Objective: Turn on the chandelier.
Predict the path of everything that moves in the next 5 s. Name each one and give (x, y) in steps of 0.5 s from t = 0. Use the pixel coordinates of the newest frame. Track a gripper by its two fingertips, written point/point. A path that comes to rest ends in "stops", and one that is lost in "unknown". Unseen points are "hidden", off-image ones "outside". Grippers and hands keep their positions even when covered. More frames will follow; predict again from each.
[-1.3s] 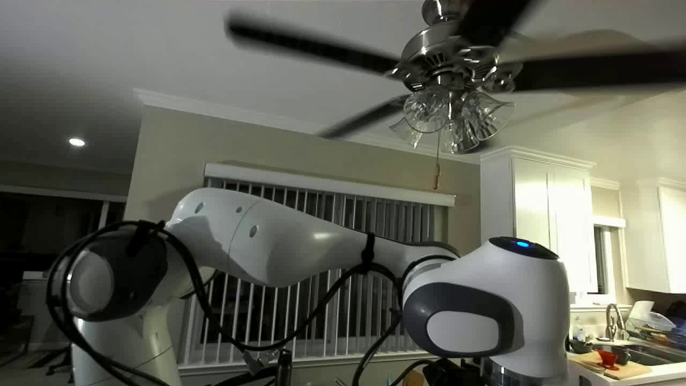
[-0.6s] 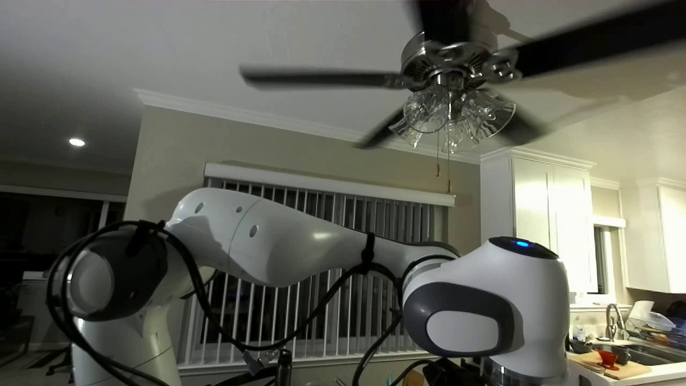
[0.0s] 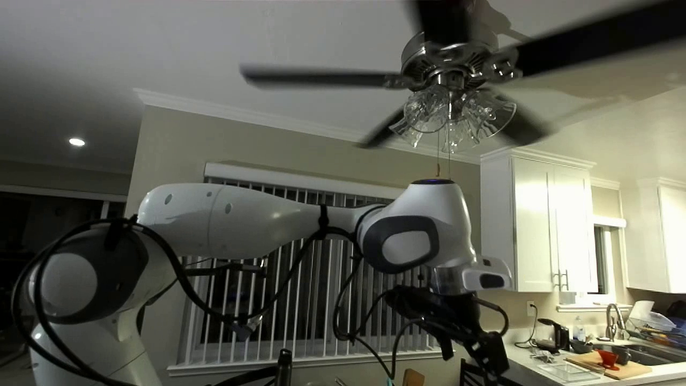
gripper: outside/(450, 360) (470, 328)/(431, 317) (457, 279)/(421, 279) (449, 270)/(415, 271) (446, 269)/(413, 270) (424, 255)/(394, 258) (425, 239)/(396, 245) (424, 236)/(396, 243) (422, 237)/(394, 244) (422, 236)/(395, 242) (433, 218)/(406, 226)

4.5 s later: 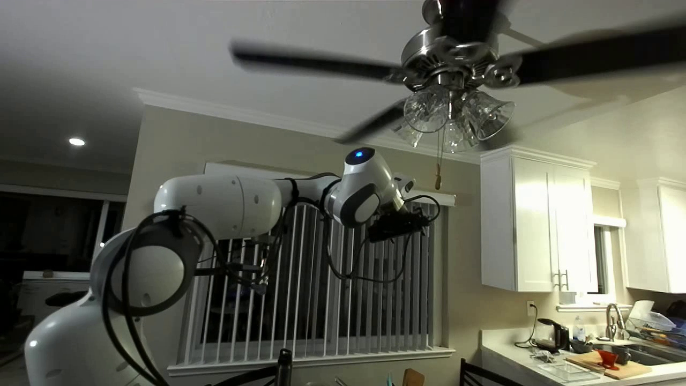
gripper: (423, 235)/(395, 241) (433, 217)/(407, 224) (448, 194)/(423, 201) (452, 186)/(427, 194) (457, 173)/(434, 183) (458, 176)/(435, 186) (455, 178)/(442, 184) (449, 180)/(448, 181) stops

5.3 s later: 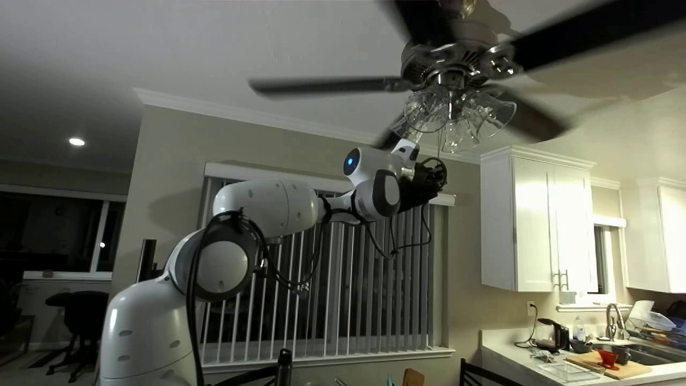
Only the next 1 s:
pull chain with wooden knob: (442, 162) (446, 168) (449, 174)
gripper: (446, 182)/(444, 182) (452, 186)/(451, 187) (457, 200)/(449, 202)

